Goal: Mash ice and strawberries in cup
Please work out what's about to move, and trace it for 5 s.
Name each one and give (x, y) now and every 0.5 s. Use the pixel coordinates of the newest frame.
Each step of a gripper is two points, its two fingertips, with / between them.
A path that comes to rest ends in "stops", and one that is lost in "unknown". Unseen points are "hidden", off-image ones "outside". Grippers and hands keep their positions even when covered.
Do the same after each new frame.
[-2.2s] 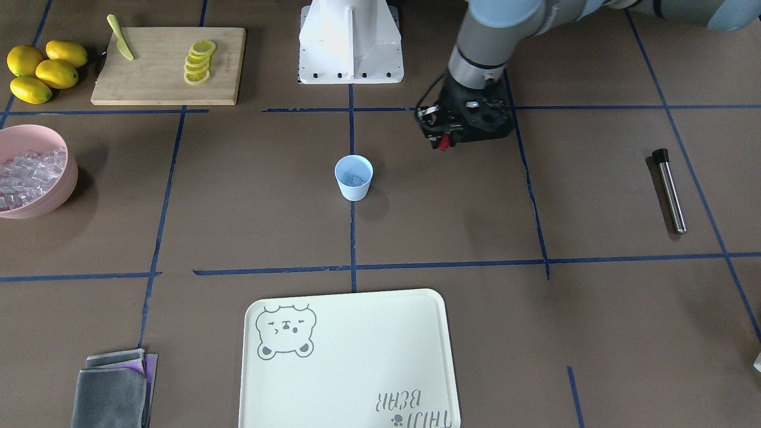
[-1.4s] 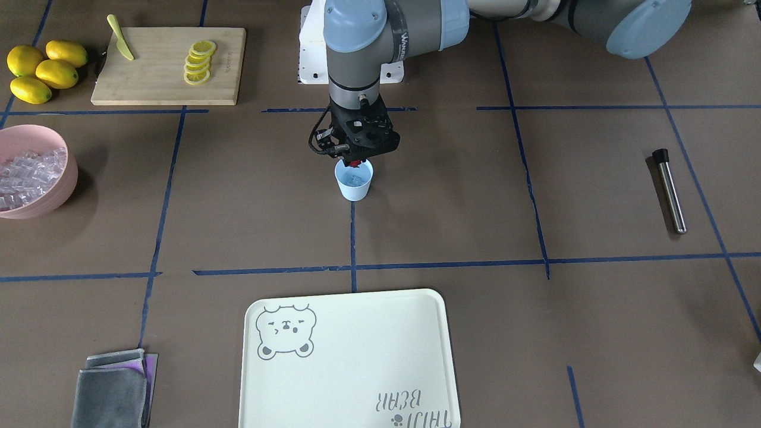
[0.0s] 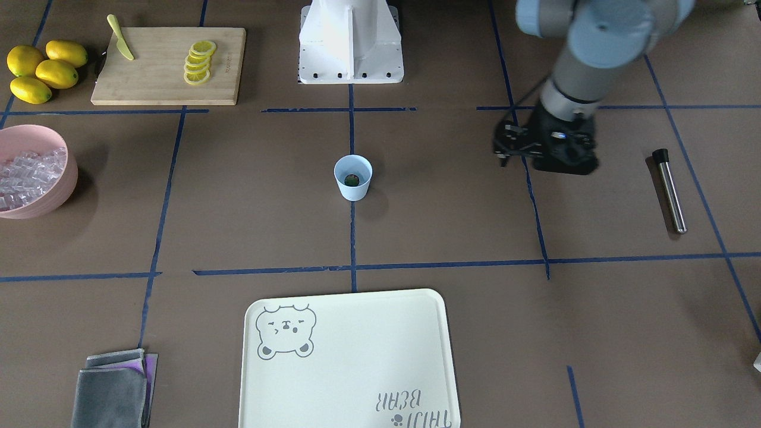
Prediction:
steel muddler with black tip: (671, 190) (671, 190) (671, 190) (671, 190) (671, 190) (671, 190) (670, 192) (657, 204) (609, 200) (518, 176) (426, 153)
robot's left gripper: (611, 176)/(563, 168) (711, 192)/(666, 180) (718, 206)/(677, 199) (705, 211)/(667, 206) (691, 210)/(654, 205) (682, 211)/(658, 209) (675, 214)/(663, 212) (658, 229)/(644, 223) (603, 227)/(590, 216) (493, 193)/(485, 180) (405, 155)/(400, 144)

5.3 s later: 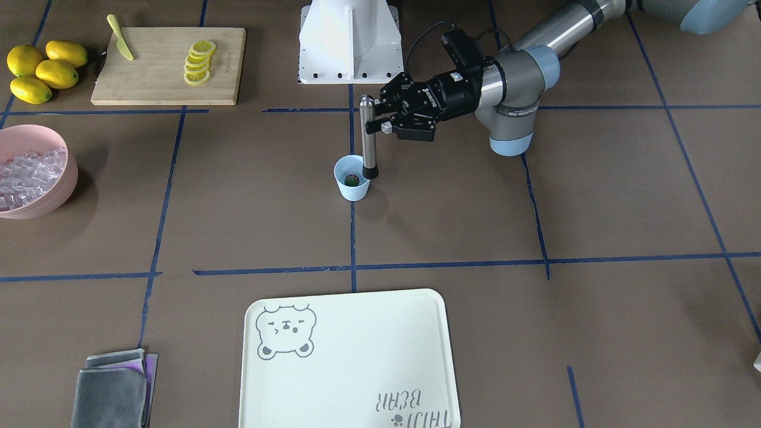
steel muddler with black tip: (369, 138) (358, 142) (349, 144) (344, 140) (349, 137) (358, 135) (367, 132) (440, 140) (525, 149) (591, 154) (630, 163)
robot's left gripper: (363, 128)/(358, 116) (348, 128)/(342, 117) (344, 131)/(338, 120) (340, 129)/(334, 118) (341, 132)/(335, 120) (345, 135)/(337, 123) (356, 135)/(346, 123) (408, 146)/(397, 138) (513, 164)/(498, 159) (640, 158)/(624, 158) (685, 176)/(670, 176)

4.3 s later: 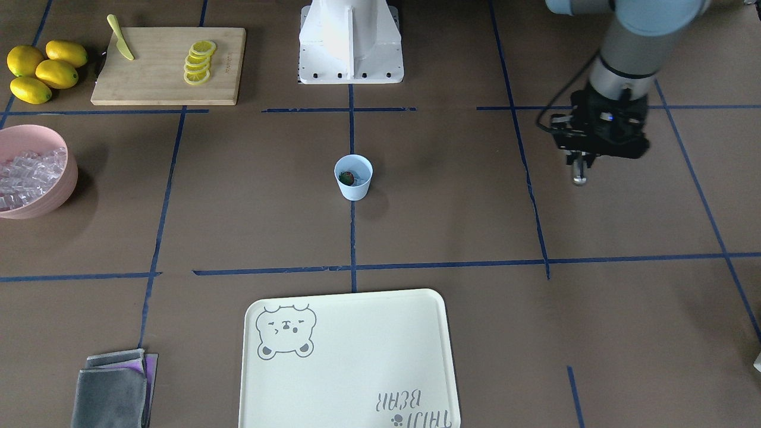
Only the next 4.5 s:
steel muddler with black tip: (579, 151) (617, 160) (656, 170) (685, 178) (682, 182) stops
robot's left gripper: (606, 162)/(591, 160) (675, 165)/(660, 165) (693, 191)/(679, 192) (695, 198)/(682, 198) (698, 197)/(679, 198) (711, 191)/(669, 190) outside/(741, 168) outside outside outside

